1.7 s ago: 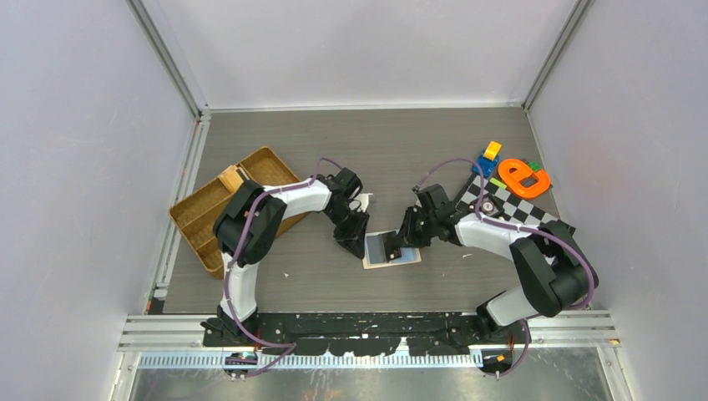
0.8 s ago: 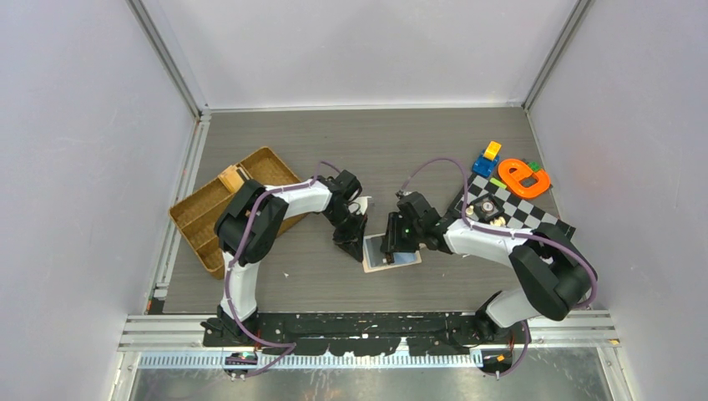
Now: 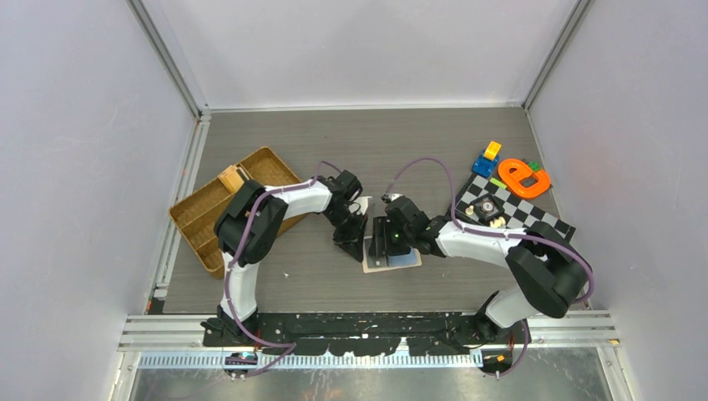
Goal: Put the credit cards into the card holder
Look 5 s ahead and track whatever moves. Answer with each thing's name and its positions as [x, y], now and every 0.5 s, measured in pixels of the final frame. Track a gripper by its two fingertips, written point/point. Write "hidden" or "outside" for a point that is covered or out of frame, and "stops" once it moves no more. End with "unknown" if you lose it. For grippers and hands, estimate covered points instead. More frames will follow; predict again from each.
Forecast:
black credit card: hidden hidden [263, 220] [263, 220] [263, 220] [263, 220] [263, 220] [262, 219] [261, 214] [275, 206] [328, 216]
robot's left gripper: [361, 259]/[362, 259] [342, 236]/[356, 240] [258, 206]/[281, 203] [246, 225]/[262, 216] [248, 226]/[258, 220] [247, 227]/[255, 222] [250, 225]/[253, 223] [251, 223]/[252, 222] [256, 217]/[256, 217] [260, 208]/[260, 208] [327, 211]/[327, 211]
robot's right gripper: [370, 252]/[384, 251] [386, 240]/[403, 238] [404, 227]/[421, 228] [404, 228]/[421, 229] [405, 230]/[422, 231] [406, 231]/[422, 232] [406, 231]/[422, 232] [407, 231]/[423, 232] [406, 231]/[422, 233] [405, 229]/[421, 230] [381, 225]/[393, 226]

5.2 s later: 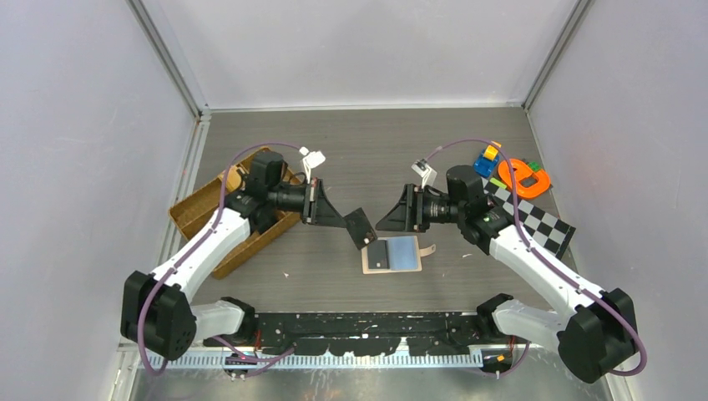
black credit card: [360, 228] [372, 229] [374, 218] [374, 216] [378, 244] [380, 254] [383, 254] stops
robot's left gripper: [346, 224]/[346, 224] [358, 225]/[360, 225] [369, 226]/[372, 225] [372, 222]/[373, 222] [378, 251]/[378, 251] [380, 261]/[380, 261] [384, 259]/[385, 259] stops
robot's right gripper: [377, 226]/[386, 226] [372, 227]/[372, 227] [374, 211]/[374, 211] [380, 212]/[390, 213] [421, 234]/[441, 237] [427, 248]/[438, 249] [433, 251]/[435, 251] stops

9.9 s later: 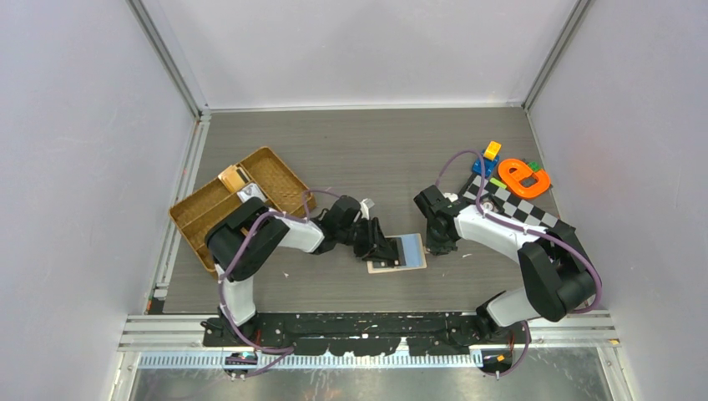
robot's left gripper: [390, 258]/[395, 255] [381, 258]/[389, 255] [385, 257]/[392, 255] [392, 254]/[399, 252] [398, 254]/[404, 252] [396, 252]/[407, 249] [375, 251]/[389, 251] [368, 255]/[381, 255] stops
robot's right gripper: [436, 252]/[437, 252] [436, 252]/[437, 252] [436, 252]/[437, 252] [436, 252]/[437, 252] [436, 252]/[437, 252] [436, 251]/[439, 251] [420, 248]/[426, 249] [415, 253]/[420, 253] stops

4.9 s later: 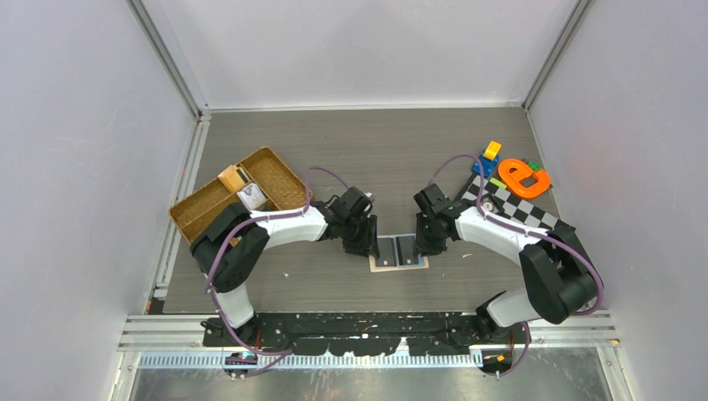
black credit card: [407, 250] [408, 250] [406, 251] [403, 251] [402, 251] [401, 250] [399, 250] [392, 252] stops
robot's left gripper: [369, 255]/[378, 255] [369, 255]/[379, 255] [370, 256]/[378, 256] [372, 256]/[375, 256] [371, 256]/[374, 256] [371, 256]/[374, 256] [372, 256]/[374, 256] [356, 255]/[366, 254] [307, 228]/[332, 226] [247, 221]/[272, 213] [246, 231]/[265, 218]
robot's right gripper: [417, 253]/[422, 253] [416, 253]/[422, 254] [411, 256]/[416, 256] [408, 256]/[412, 256] [405, 254]/[409, 255] [402, 252]/[407, 253] [396, 253]/[400, 253] [383, 256]/[388, 257] [375, 248]/[389, 248] [384, 233]/[399, 233] [390, 230]/[405, 231]

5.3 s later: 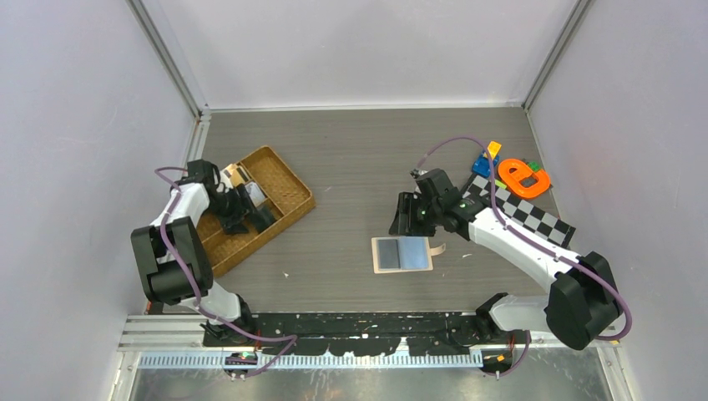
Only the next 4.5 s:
robot's left gripper: [249, 230]/[263, 220] [250, 227]/[257, 222] [251, 226]/[253, 224] [249, 221]/[249, 221] [248, 213]/[249, 212] [246, 207]/[246, 207] [244, 217]/[245, 217] [245, 207]/[246, 207] [249, 214]/[251, 213] [246, 218]/[255, 213]

